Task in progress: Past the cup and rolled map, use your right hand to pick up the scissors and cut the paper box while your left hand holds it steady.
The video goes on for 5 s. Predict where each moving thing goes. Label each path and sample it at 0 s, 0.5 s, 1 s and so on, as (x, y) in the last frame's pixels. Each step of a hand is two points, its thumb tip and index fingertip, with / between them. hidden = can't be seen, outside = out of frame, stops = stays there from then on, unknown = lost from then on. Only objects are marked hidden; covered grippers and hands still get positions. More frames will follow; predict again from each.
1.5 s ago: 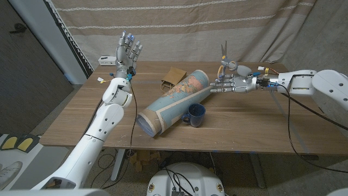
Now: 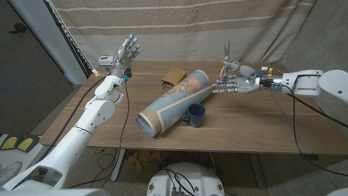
left hand: (138, 47)/(134, 36) (140, 46)/(137, 38) (143, 46)/(139, 40) (145, 45)/(141, 41) (150, 51)/(145, 45) (154, 57)/(149, 49) (156, 62)/(151, 52) (156, 66)/(153, 54) (156, 70)/(154, 57) (156, 73)/(155, 60) (157, 77)/(156, 64)

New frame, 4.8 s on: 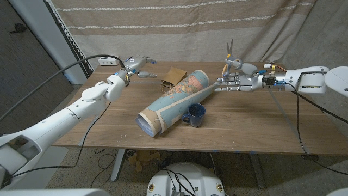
left hand: (156, 76)/(156, 62) (157, 79)/(158, 66) (158, 82)/(160, 69) (157, 83)/(160, 71) (156, 83)/(160, 72) (156, 83)/(161, 72) (156, 83)/(162, 72) (157, 83)/(163, 70) stops

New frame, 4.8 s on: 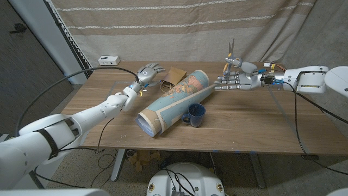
grey and yellow scissors: (231, 59) (230, 58) (230, 58) (229, 57) (229, 57) (229, 56) (230, 56) (231, 55) (234, 55) (236, 54) (237, 55)
left hand: (158, 82)/(165, 70) (160, 83)/(166, 70) (161, 83)/(168, 71) (164, 83)/(170, 72) (165, 82)/(171, 74) (166, 82)/(170, 77) (166, 82)/(169, 80) (167, 82)/(170, 80) (166, 81)/(169, 78) (164, 78)/(166, 74) (162, 74)/(163, 70)
right hand: (226, 60)/(222, 75) (226, 59)/(221, 74) (225, 59)/(221, 73) (225, 58)/(221, 73) (225, 58)/(221, 72) (225, 57)/(221, 72) (225, 56)/(221, 72) (226, 56)/(222, 71) (229, 55)/(224, 70) (231, 55)/(226, 70) (232, 55)/(227, 70)

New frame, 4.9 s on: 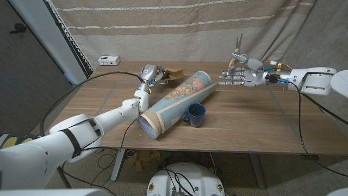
grey and yellow scissors: (237, 54) (236, 56) (234, 57) (230, 58) (226, 59) (224, 60) (221, 61) (219, 61) (216, 61) (213, 61) (210, 61)
brown paper bag: (172, 75) (170, 69) (170, 63) (172, 59) (174, 57) (177, 56) (180, 56) (183, 56) (187, 54) (189, 52) (192, 53)
left hand: (163, 75)/(164, 71) (159, 69)/(160, 65) (159, 64)/(159, 59) (160, 59)/(161, 55) (162, 57)/(164, 52) (165, 56)/(167, 51) (168, 55)/(170, 51) (172, 55)/(174, 50) (175, 52)/(177, 48) (177, 51)/(179, 46) (179, 51)/(182, 46)
right hand: (232, 55)/(227, 70) (231, 56)/(226, 71) (229, 58)/(224, 73) (226, 59)/(222, 74) (222, 60)/(219, 75) (220, 61)/(217, 76) (218, 62)/(215, 77) (215, 62)/(213, 78) (213, 62)/(211, 78) (210, 62)/(208, 79) (207, 62)/(205, 79)

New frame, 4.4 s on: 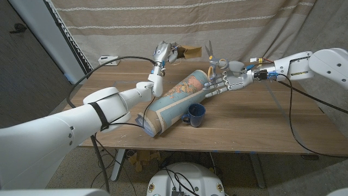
grey and yellow scissors: (214, 62) (210, 61) (207, 61) (205, 61) (203, 62) (203, 62) (203, 62) (202, 62) (202, 62) (205, 63) (207, 64)
brown paper bag: (189, 52) (191, 52) (194, 53) (196, 53) (197, 53) (200, 52) (202, 53) stops
left hand: (177, 51)/(179, 46) (179, 51)/(181, 46) (181, 51)/(184, 46) (183, 51)/(186, 45) (184, 50)/(188, 45) (186, 50)/(190, 45) (189, 50)/(191, 45) stops
right hand: (210, 63)/(209, 79) (208, 62)/(206, 79) (205, 61)/(203, 78) (202, 61)/(201, 78) (201, 62)/(200, 78) (201, 63)/(200, 79) (201, 62)/(200, 78) (200, 62)/(199, 78) (200, 63)/(199, 79) (203, 64)/(202, 79) (204, 65)/(204, 80)

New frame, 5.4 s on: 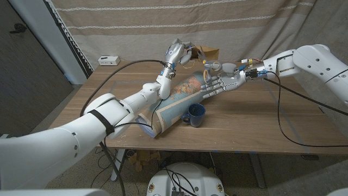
grey and yellow scissors: (208, 64) (209, 64) (210, 63) (211, 63) (212, 64) (212, 65) (214, 65) (216, 63) stops
brown paper bag: (205, 53) (205, 54) (204, 54) (204, 54) (203, 55) (202, 55) (202, 55) (200, 55) (200, 53) (199, 50) (199, 49)
right hand: (206, 65)/(205, 81) (207, 65)/(207, 81) (209, 64)/(209, 80) (209, 64)/(210, 80) (210, 66)/(211, 82) (211, 67)/(212, 83) (212, 67)/(213, 82) (214, 65)/(216, 81) (215, 65)/(216, 81) (215, 65)/(217, 80) (216, 63)/(218, 78)

